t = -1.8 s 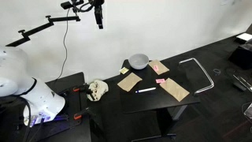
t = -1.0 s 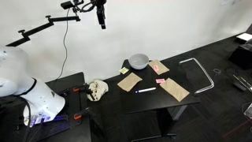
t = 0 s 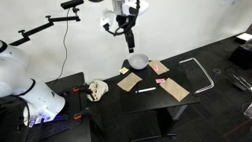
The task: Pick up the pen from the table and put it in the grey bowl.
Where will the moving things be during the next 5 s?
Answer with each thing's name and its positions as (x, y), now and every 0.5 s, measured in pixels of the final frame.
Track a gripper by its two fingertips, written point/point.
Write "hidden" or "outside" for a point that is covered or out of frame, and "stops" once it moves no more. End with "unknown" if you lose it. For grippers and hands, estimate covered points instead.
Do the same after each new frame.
gripper: (132, 52)/(129, 42) (140, 68)/(137, 57) (141, 80)/(138, 69) (141, 80)/(138, 69) (142, 84)/(138, 73) (144, 88)/(140, 78) (148, 92)/(143, 81) (149, 93)/(144, 83) (151, 94)/(146, 84) (153, 94)/(148, 86) (152, 91)/(150, 89)

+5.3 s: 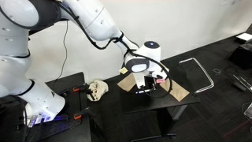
white pen with blue cap: (146, 91) (148, 84) (147, 70) (145, 60) (141, 54) (140, 54) (140, 55) (140, 57) (139, 62) stops
gripper: (151, 91)/(151, 90) (153, 84)/(153, 83) (155, 68)/(154, 67) (150, 56)/(148, 56) (145, 51)/(143, 51) (143, 51)/(141, 51) (143, 51)/(141, 51) (143, 52)/(141, 52) (145, 53)/(138, 52) (149, 48)/(139, 47) (148, 45)/(136, 44)

